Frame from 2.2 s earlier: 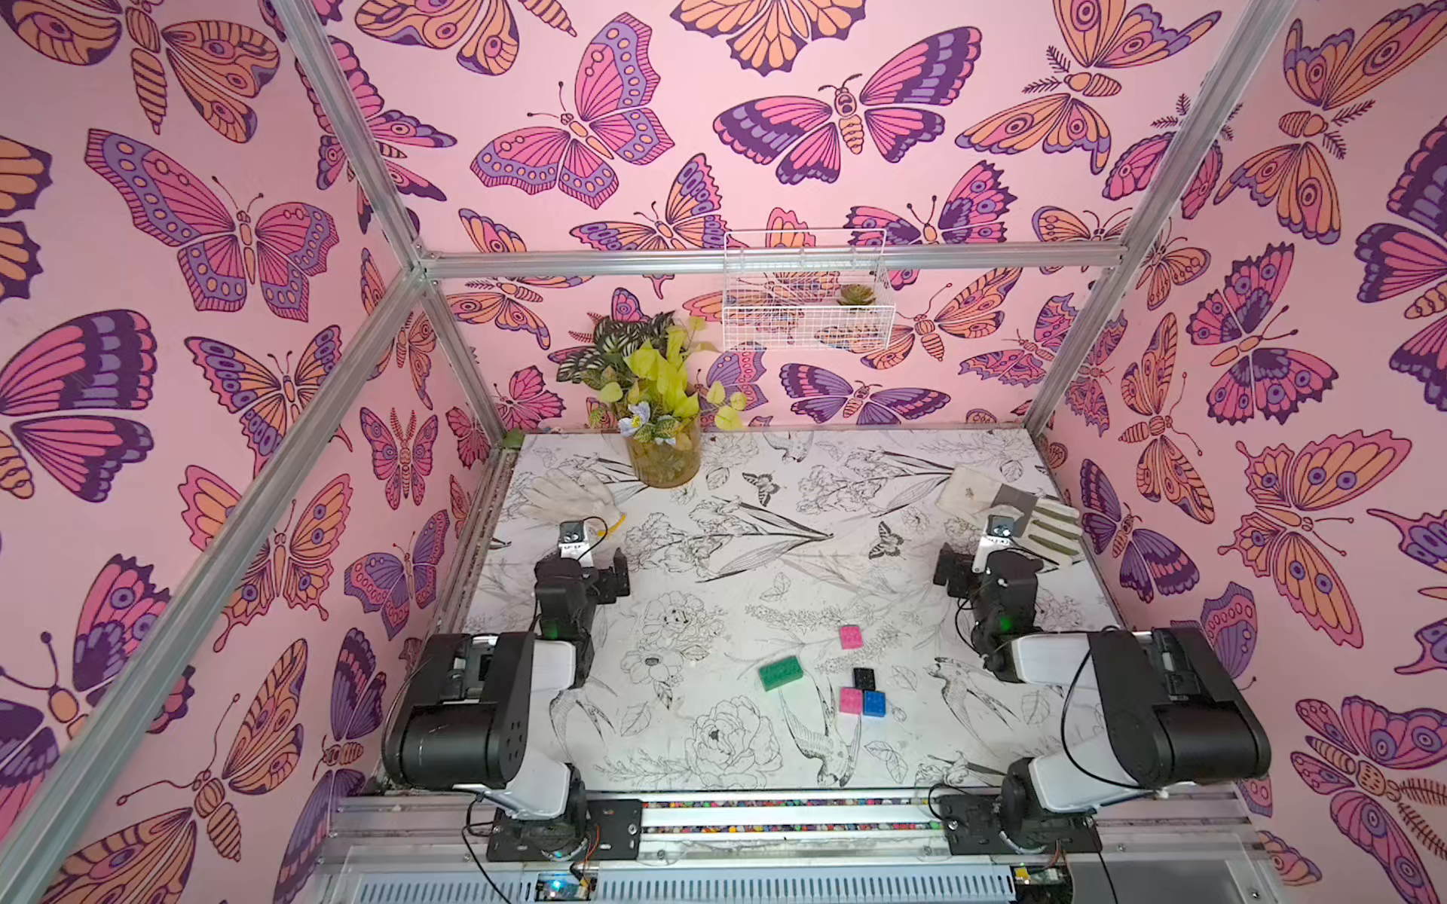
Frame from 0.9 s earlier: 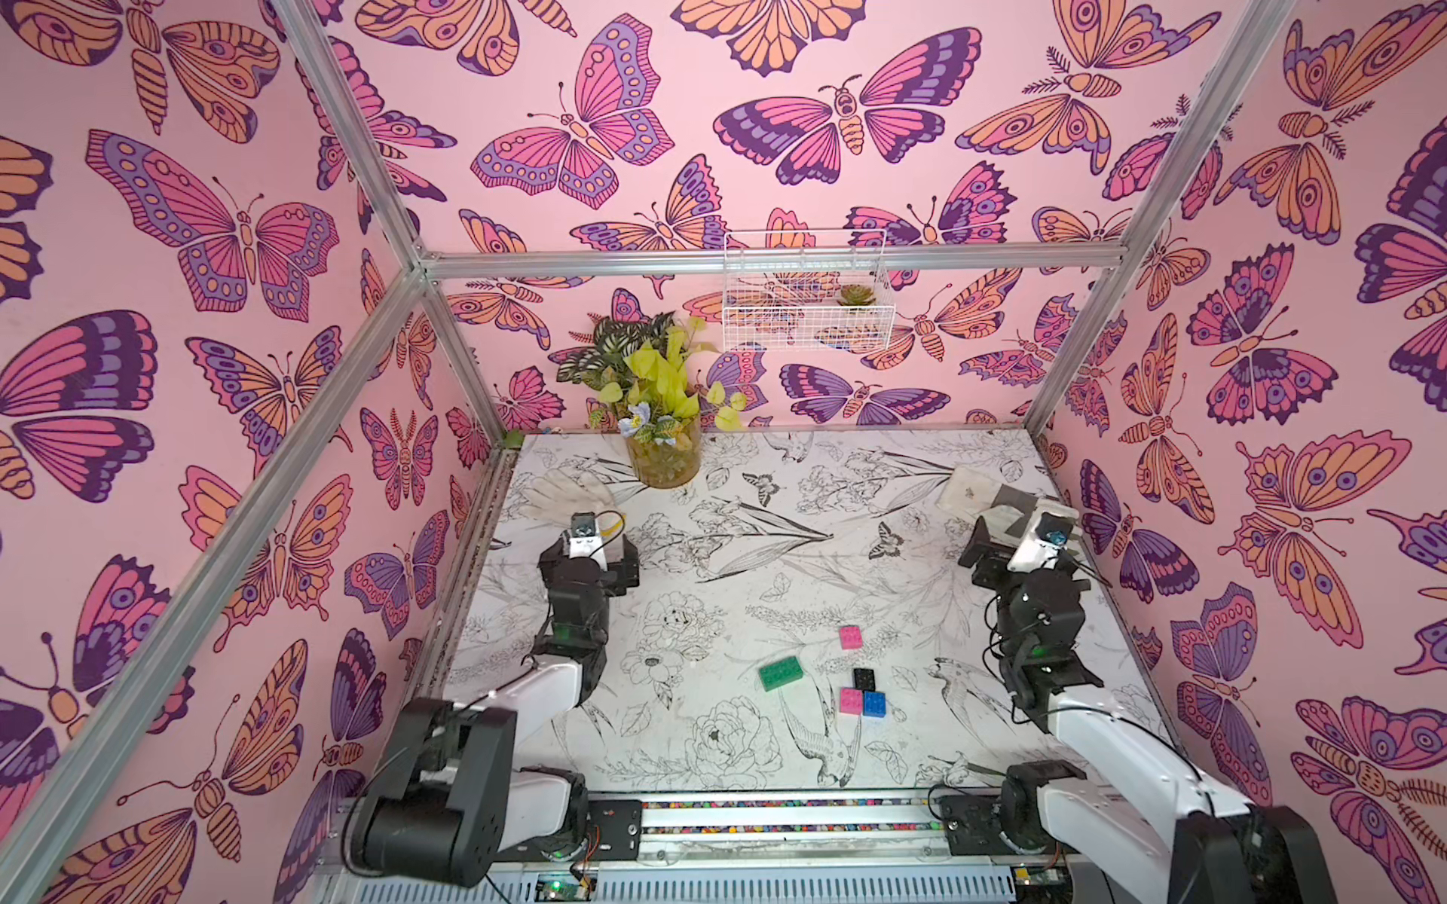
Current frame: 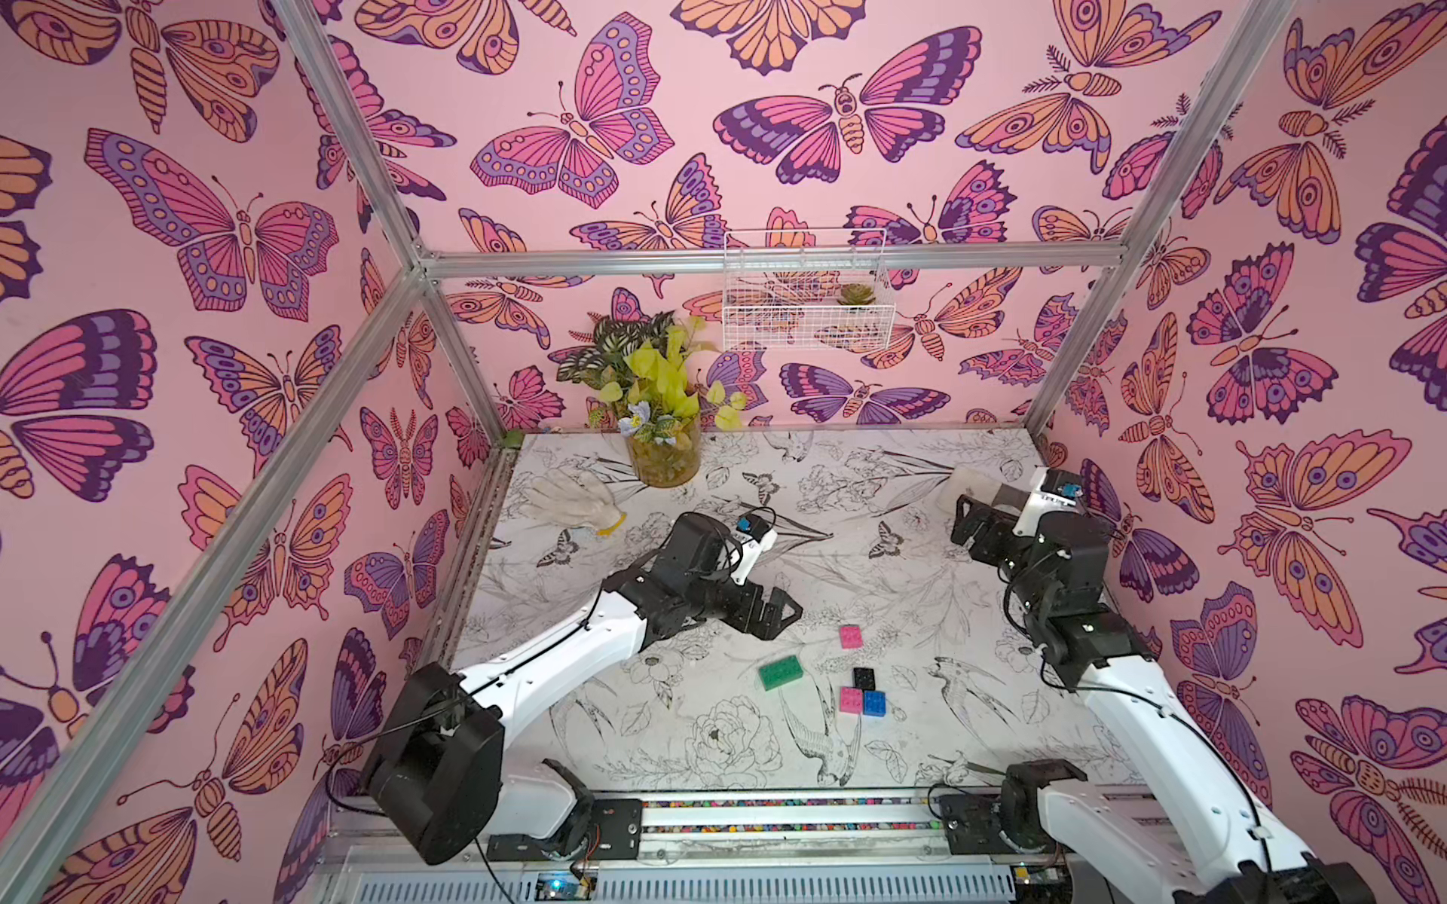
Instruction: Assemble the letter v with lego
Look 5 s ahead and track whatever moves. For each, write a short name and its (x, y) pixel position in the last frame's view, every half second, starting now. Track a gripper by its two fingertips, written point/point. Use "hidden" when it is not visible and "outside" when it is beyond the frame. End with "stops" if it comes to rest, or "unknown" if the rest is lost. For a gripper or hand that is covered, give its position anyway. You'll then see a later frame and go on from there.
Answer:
green lego brick: (780, 671) hidden hidden hidden hidden (751, 588) (752, 589) hidden hidden (753, 588) (753, 588)
robot's left gripper: (757, 592)/(801, 614) (776, 638)/(816, 675) (772, 652)/(798, 684) (772, 657)/(784, 673) (766, 587)/(778, 601) (750, 577)/(761, 590) (753, 578)/(767, 597) (774, 538)/(793, 564) (812, 640)/(827, 674) (827, 667)/(844, 709) (841, 680)/(858, 722)
robot's right gripper: (960, 499)/(1017, 517) (940, 506)/(993, 521) (940, 506)/(989, 522) (939, 503)/(988, 519) (939, 501)/(987, 518) (933, 502)/(978, 519) (930, 501)/(977, 518) (933, 511)/(984, 531) (960, 530)/(1011, 560) stops

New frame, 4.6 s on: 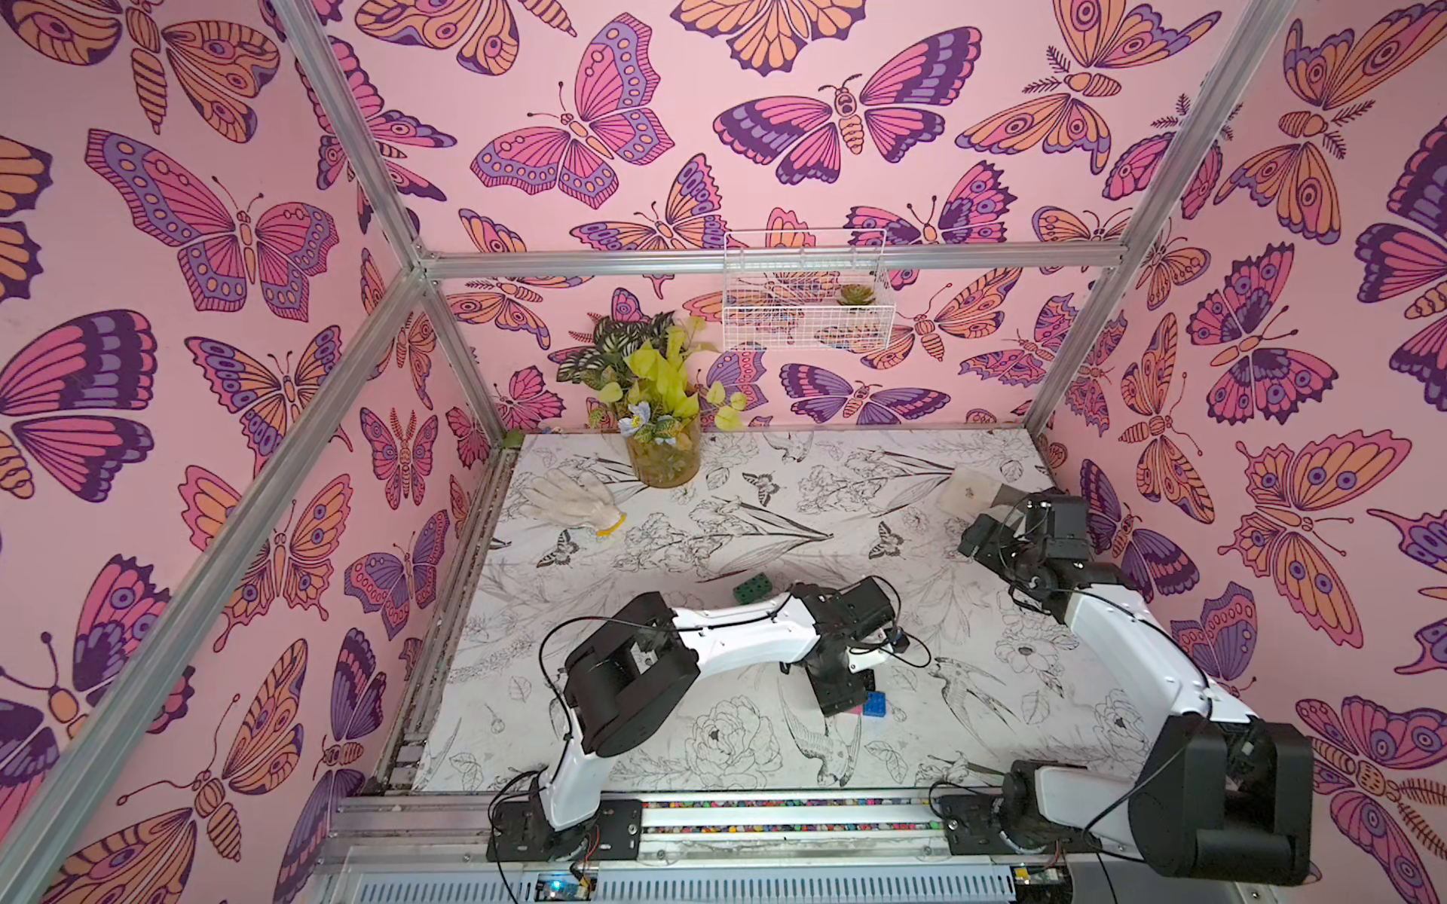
robot's left gripper: (832, 668)/(849, 711) (841, 683)/(857, 724) (846, 684)/(860, 718) (839, 691)/(851, 719) (839, 690)/(851, 718) (844, 693)/(852, 712) (841, 687)/(850, 706) (833, 646)/(842, 665) (830, 620)/(836, 639) (841, 619)/(846, 637) (839, 628)/(844, 645)
robot's right gripper: (965, 534)/(1015, 565) (961, 539)/(1010, 571) (954, 543)/(1002, 574) (952, 543)/(999, 574) (950, 543)/(996, 574) (949, 542)/(995, 573) (947, 542)/(993, 573) (938, 540)/(982, 570) stops

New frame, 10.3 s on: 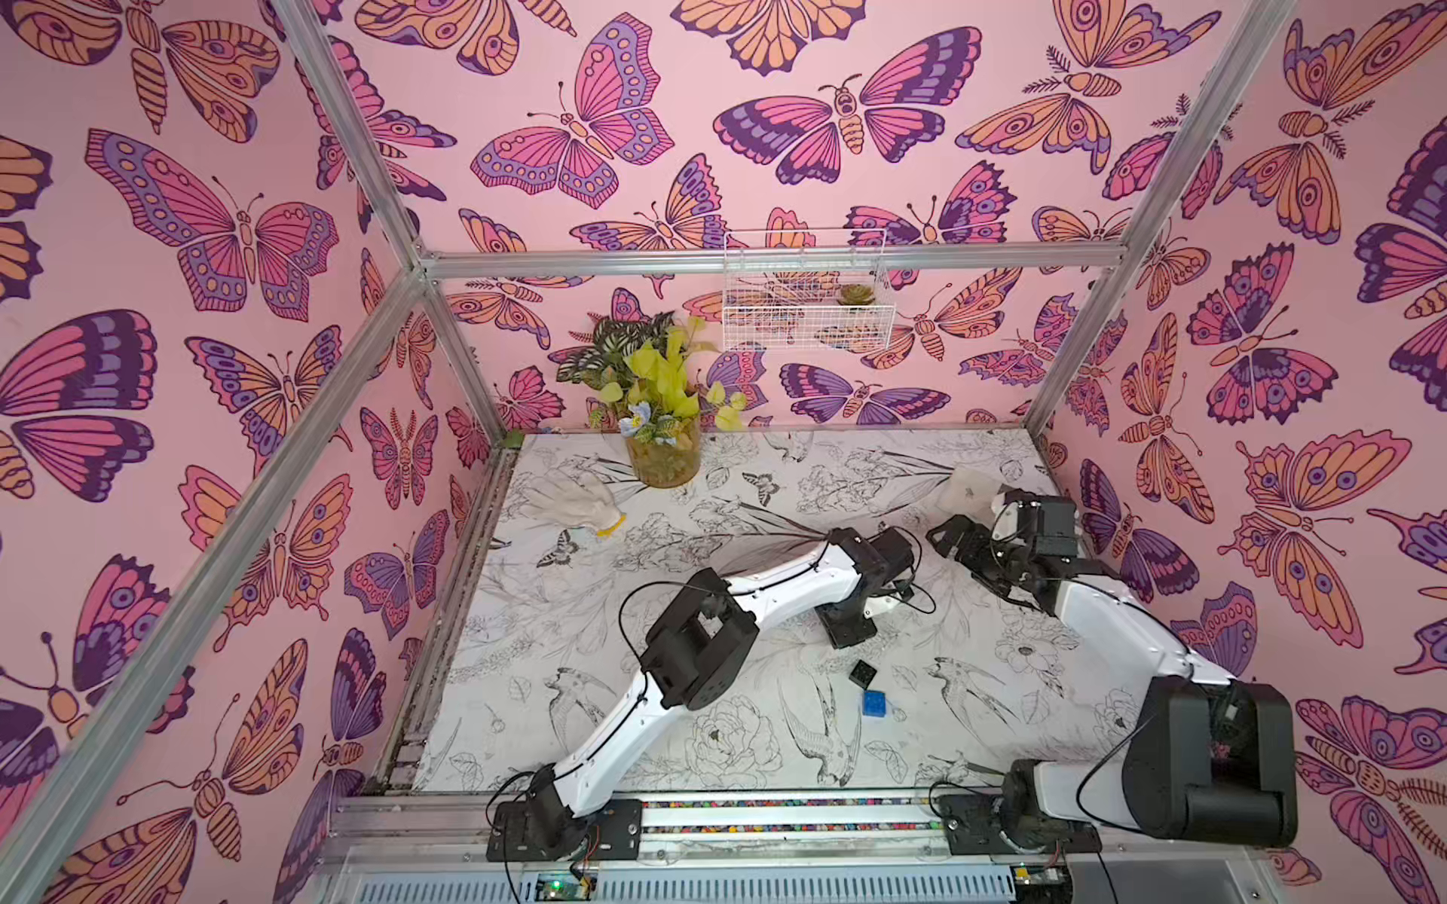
robot's left gripper: (836, 626)/(846, 647) (838, 625)/(849, 648) (844, 623)/(854, 642) (844, 622)/(854, 641) (844, 622)/(854, 639) (800, 621)/(811, 637) (739, 586)/(752, 600) stops
robot's right gripper: (928, 534)/(968, 564) (928, 534)/(967, 564) (927, 535)/(966, 564) (926, 536)/(966, 565) (925, 536)/(964, 565) (885, 543)/(925, 563) (837, 547)/(877, 558) (803, 567)/(841, 569) (793, 577)/(830, 575) stops

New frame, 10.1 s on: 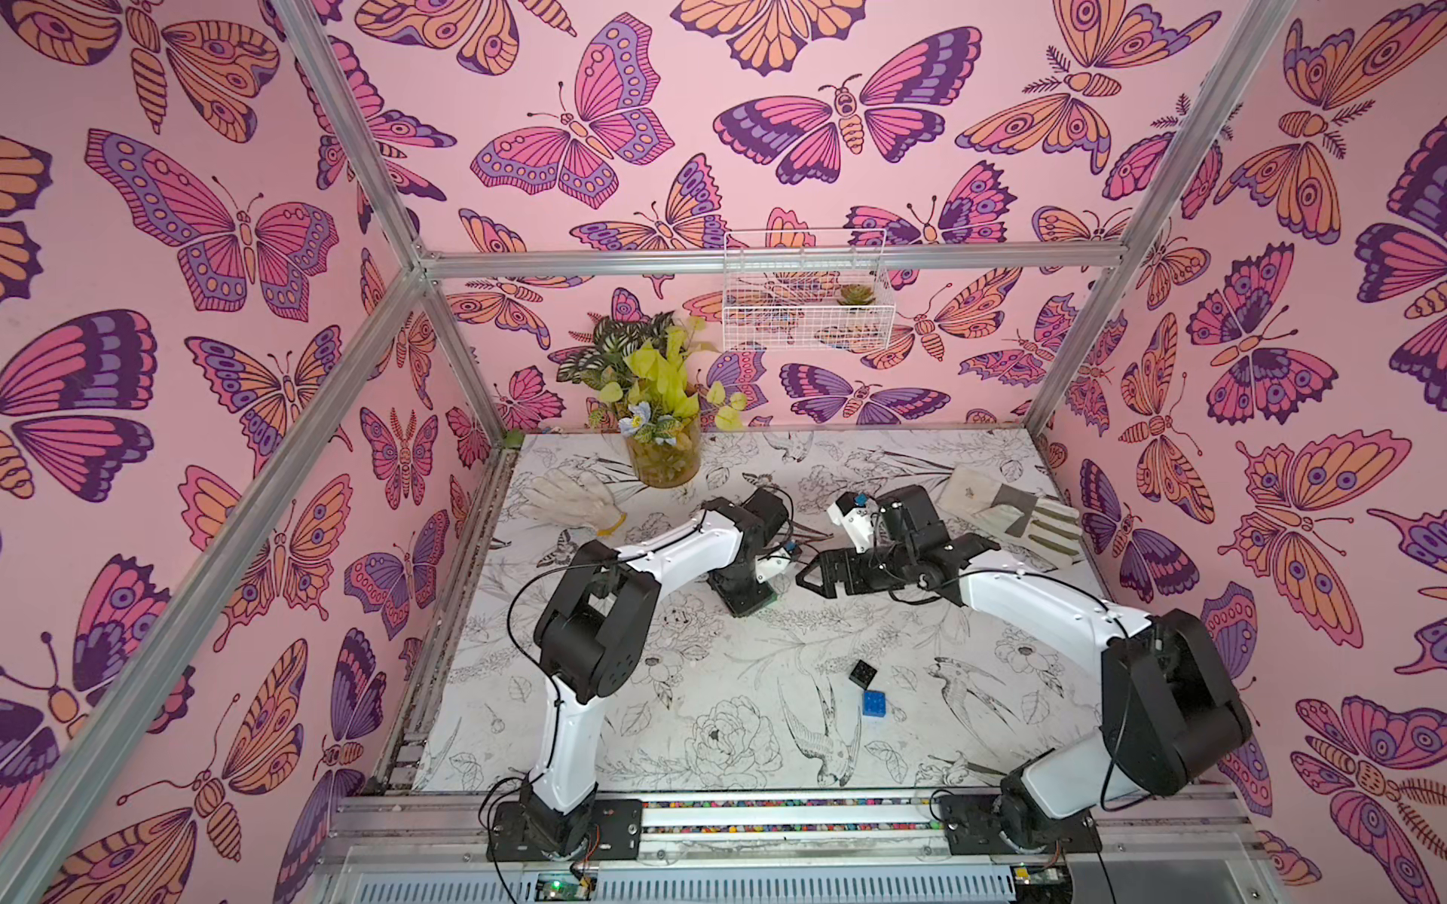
robot's left gripper: (736, 600)/(747, 614) (736, 600)/(747, 615) (737, 601)/(748, 616) (739, 590)/(759, 614) (756, 588)/(772, 609) (753, 600)/(762, 616) (756, 589)/(761, 607) (756, 571)/(762, 595) (759, 555)/(768, 582) (766, 526)/(793, 562) (716, 564)/(769, 592)
robot's right gripper: (797, 580)/(834, 575) (797, 578)/(834, 573) (799, 580)/(836, 575) (799, 580)/(836, 574) (801, 582)/(837, 576) (801, 582)/(838, 576) (823, 587)/(871, 585) (841, 597)/(894, 597) (839, 602)/(892, 602) (837, 645)/(891, 641) (846, 674)/(894, 670)

